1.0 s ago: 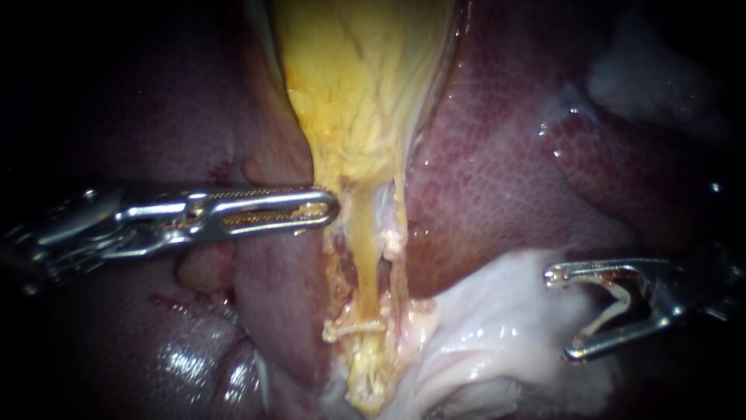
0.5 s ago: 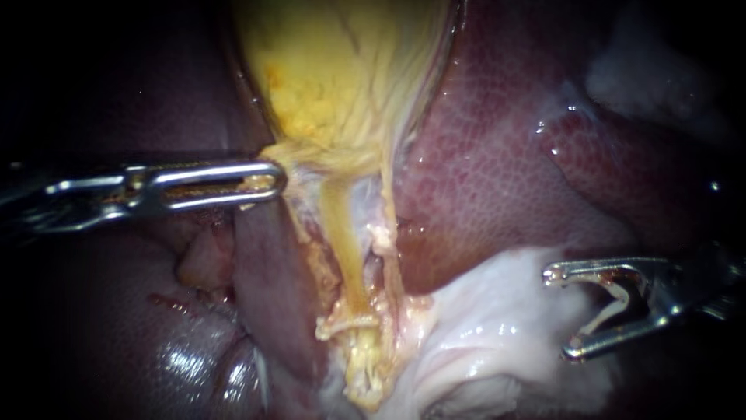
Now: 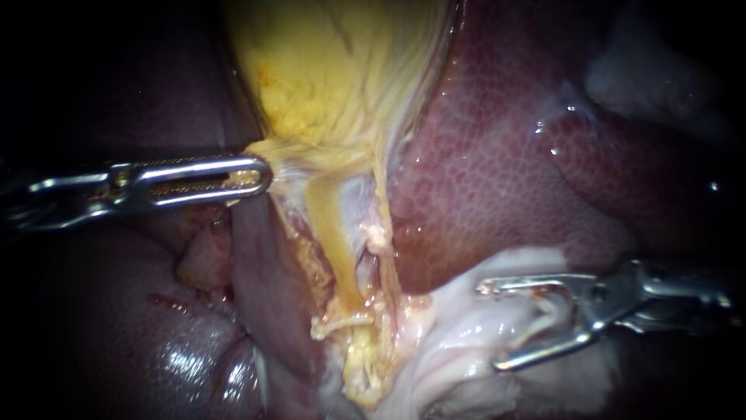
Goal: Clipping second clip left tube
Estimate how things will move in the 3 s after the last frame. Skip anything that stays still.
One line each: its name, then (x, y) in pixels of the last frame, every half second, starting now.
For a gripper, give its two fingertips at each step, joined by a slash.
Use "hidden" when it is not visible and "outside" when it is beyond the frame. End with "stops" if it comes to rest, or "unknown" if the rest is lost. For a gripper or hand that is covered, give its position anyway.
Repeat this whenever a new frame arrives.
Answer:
white surgical clip: (537, 317) (438, 311) (397, 295) (380, 311) (359, 335) (338, 333) (339, 333)
white surgical clip: (343, 323) (344, 322) (345, 321) (342, 327) (332, 334) (330, 335) (338, 339)
right gripper: (478, 287)/(494, 366) (384, 284)/(390, 350) (360, 269)/(355, 329) (352, 283)/(342, 347) (317, 306)/(323, 375) (293, 319)/(301, 358) (296, 333)/(300, 343)

